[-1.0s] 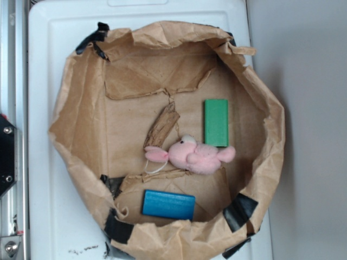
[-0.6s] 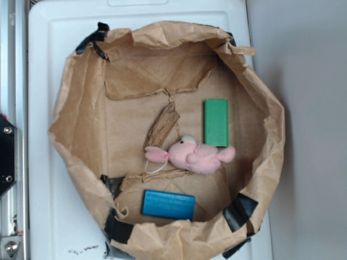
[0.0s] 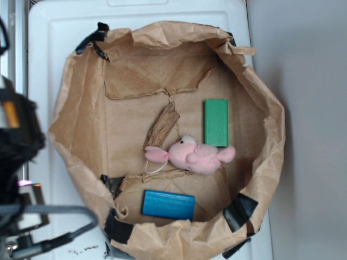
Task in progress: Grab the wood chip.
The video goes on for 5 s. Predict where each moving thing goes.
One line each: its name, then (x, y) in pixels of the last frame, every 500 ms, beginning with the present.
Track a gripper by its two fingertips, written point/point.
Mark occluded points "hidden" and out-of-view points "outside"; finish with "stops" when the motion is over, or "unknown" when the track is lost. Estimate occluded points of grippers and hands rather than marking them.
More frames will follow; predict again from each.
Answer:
brown wood chip: (162, 127) (162, 127) (162, 127) hidden hidden hidden hidden (162, 127) (162, 127) (153, 124) (125, 132)
pink plush bunny: (193, 156) (193, 156) (193, 156) (194, 155) (195, 154) (196, 153) (196, 153) (196, 153) (196, 153) (181, 155) (177, 152)
black robot gripper: (26, 198)/(19, 126) (94, 169)/(89, 99) (107, 164)/(103, 94) (134, 159)/(130, 99) (162, 154)/(157, 103) (173, 148)/(164, 101) (174, 142)/(158, 96) (177, 136)/(156, 93) (187, 131)/(169, 96) (171, 133)/(158, 101) (144, 142)/(133, 112)

